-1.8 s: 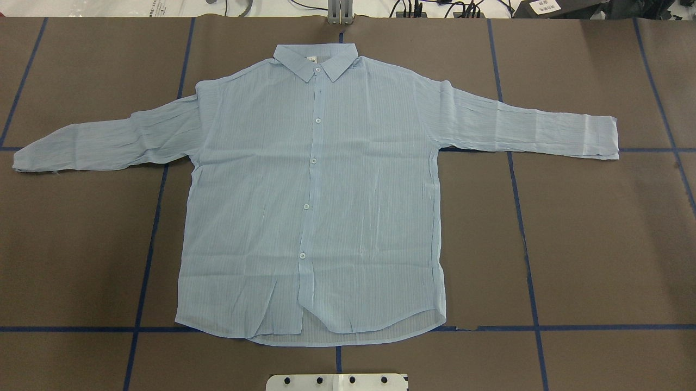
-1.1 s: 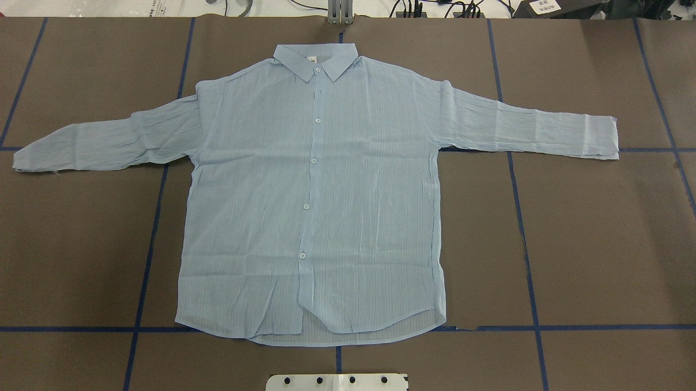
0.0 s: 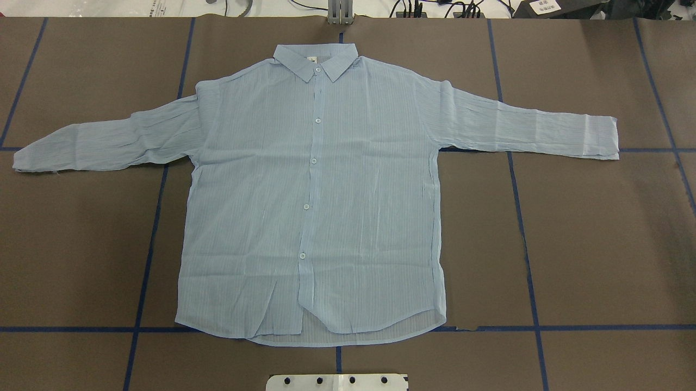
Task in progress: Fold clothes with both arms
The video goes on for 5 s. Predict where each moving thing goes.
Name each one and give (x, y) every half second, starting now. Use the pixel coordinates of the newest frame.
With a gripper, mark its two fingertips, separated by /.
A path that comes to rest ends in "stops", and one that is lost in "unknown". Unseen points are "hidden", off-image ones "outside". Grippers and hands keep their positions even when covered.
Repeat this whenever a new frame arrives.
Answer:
light blue button-up shirt: (315, 189) (315, 189) (315, 189) (315, 189) (315, 189) (315, 189) (315, 189) (315, 189) (313, 189) (310, 189) (301, 190)
robot's right gripper: outside (654, 147)/(690, 146) (616, 151)/(650, 148) (604, 151)/(635, 148) (602, 149)/(627, 146) (602, 149)/(625, 147) (604, 150)/(622, 148) (610, 149)/(614, 149) (606, 139)/(606, 139) (562, 95)/(563, 95) (477, 49)/(477, 49)

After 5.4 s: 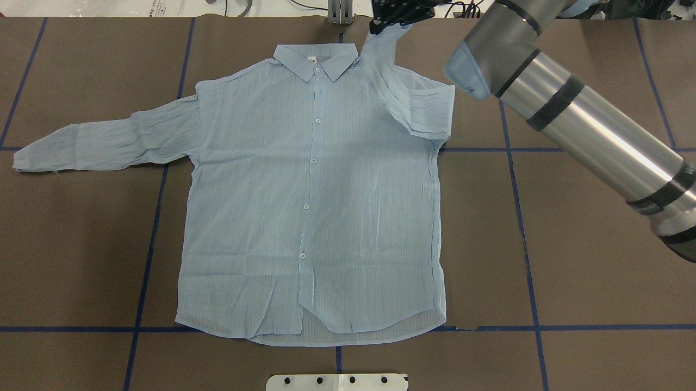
robot's left gripper: outside outside outside outside outside outside outside/(27, 152) (1, 163)/(34, 162) stops
robot's right gripper: (376, 31)/(376, 32) (291, 68)/(291, 68) (255, 104)/(255, 104) (212, 100)/(234, 98) (211, 101)/(255, 102) (287, 107)/(331, 107) (352, 106)/(395, 103) (380, 106)/(423, 103) stops

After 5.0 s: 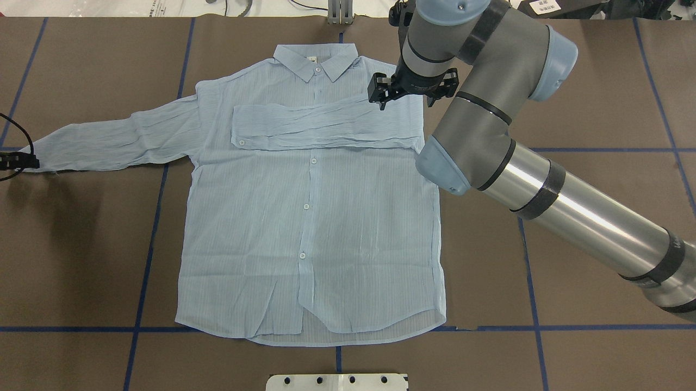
light blue button-up shirt: (290, 194) (290, 194) (290, 194) (290, 194) (290, 194) (289, 194) (289, 194) (295, 194) (303, 196) (310, 199) (314, 200)
robot's left gripper: (6, 165)/(37, 164) (6, 164)/(37, 162) (5, 163)/(35, 161) (3, 163)/(32, 161) (4, 164)/(31, 161) (17, 163)/(22, 162) (26, 149)/(27, 149) (62, 88)/(63, 88) (179, 49)/(179, 48) (272, 39)/(272, 38) (310, 101)/(310, 101)
robot's right gripper: (383, 107)/(426, 103) (382, 107)/(426, 104) (383, 107)/(426, 104) (383, 107)/(426, 104) (383, 107)/(427, 104) (384, 108)/(427, 104) (390, 108)/(433, 105) (438, 120)/(481, 116) (504, 131)/(546, 124) (523, 135)/(565, 126) (523, 135)/(565, 127)

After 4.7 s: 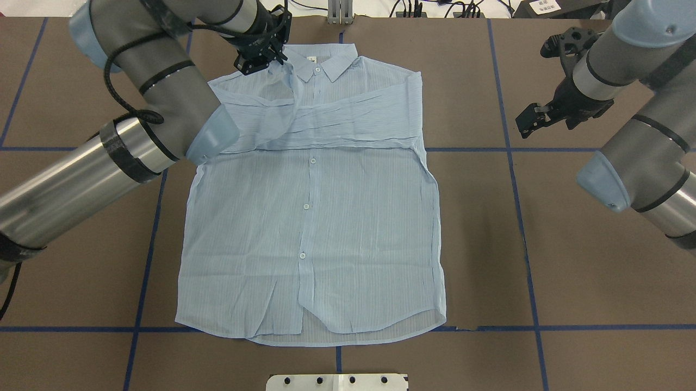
robot's left gripper: (284, 63)/(284, 62) (344, 126)/(344, 126) (377, 160)/(391, 147) (368, 163)/(400, 140) (312, 180)/(349, 164) (233, 207)/(273, 198) (187, 221)/(228, 216) (182, 223)/(223, 218) stops
robot's right gripper: (524, 135)/(566, 126) (524, 135)/(565, 127) (521, 133)/(563, 125) (519, 132)/(562, 125) (493, 152)/(537, 151) (448, 214)/(491, 219) (427, 272)/(470, 276) (425, 295)/(468, 297) (424, 306)/(465, 307) (427, 312)/(462, 313) (429, 313)/(458, 314)

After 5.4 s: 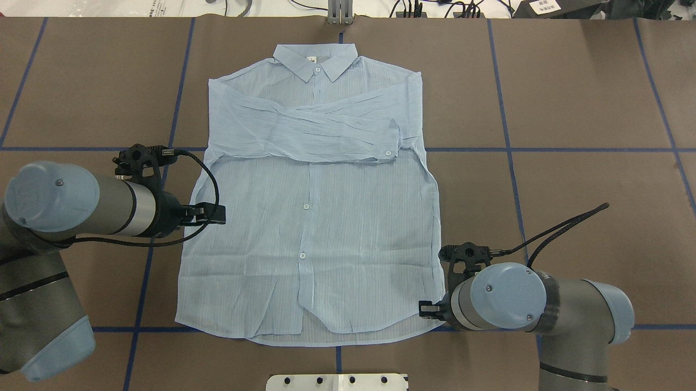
robot's left gripper: (182, 223)/(223, 218) (182, 223)/(224, 219) (183, 223)/(224, 219) (182, 223)/(224, 219) (182, 223)/(224, 219) (180, 224)/(221, 219) (163, 255)/(202, 246) (167, 306)/(207, 294) (170, 319)/(207, 308) (171, 320)/(205, 309) (173, 319)/(201, 310)
robot's right gripper: (432, 313)/(456, 314) (437, 313)/(451, 314) (439, 309)/(452, 309) (438, 309)/(451, 309) (441, 309)/(446, 310) (438, 308)/(438, 308) (435, 303)/(435, 303) (435, 298)/(435, 298) stops

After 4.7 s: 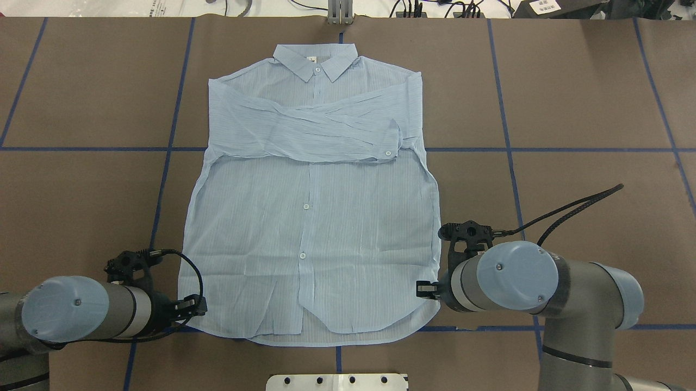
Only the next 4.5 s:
light blue button-up shirt: (314, 200) (314, 200) (314, 200) (314, 199) (314, 198) (314, 197) (314, 193) (314, 186) (314, 176) (314, 160)
robot's left gripper: (171, 320)/(203, 310) (176, 318)/(199, 311) (179, 318)/(198, 312) (191, 313)/(192, 313) (192, 313)/(192, 313) (189, 312)/(190, 312) (186, 299)/(186, 299) (185, 288)/(185, 288) (185, 274)/(185, 274) (190, 217)/(190, 217)
robot's right gripper: (437, 295)/(437, 295) (437, 294)/(437, 294) (438, 293)/(438, 293) (438, 292)/(438, 292) (440, 281)/(440, 281) (443, 272)/(443, 272) (447, 262)/(447, 262) (453, 251)/(453, 251) (453, 240)/(453, 240) (448, 200)/(448, 200)

